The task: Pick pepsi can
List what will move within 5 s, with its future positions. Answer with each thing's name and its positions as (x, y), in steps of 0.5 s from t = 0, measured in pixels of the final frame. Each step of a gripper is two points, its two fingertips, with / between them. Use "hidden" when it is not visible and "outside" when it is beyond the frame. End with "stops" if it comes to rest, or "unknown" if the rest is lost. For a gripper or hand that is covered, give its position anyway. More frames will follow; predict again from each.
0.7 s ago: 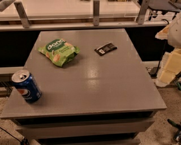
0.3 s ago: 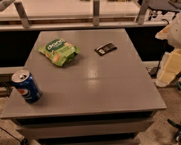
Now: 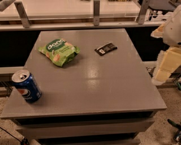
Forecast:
robot gripper: (156, 83)/(152, 35) (128, 80)/(118, 33) (94, 78)/(80, 32) (80, 79)/(63, 32) (67, 80)/(49, 34) (53, 83)/(35, 39) (38, 89)/(20, 50) (38, 90)/(21, 52) (36, 97)/(22, 59) (32, 102)/(22, 68) (25, 99)/(22, 74)

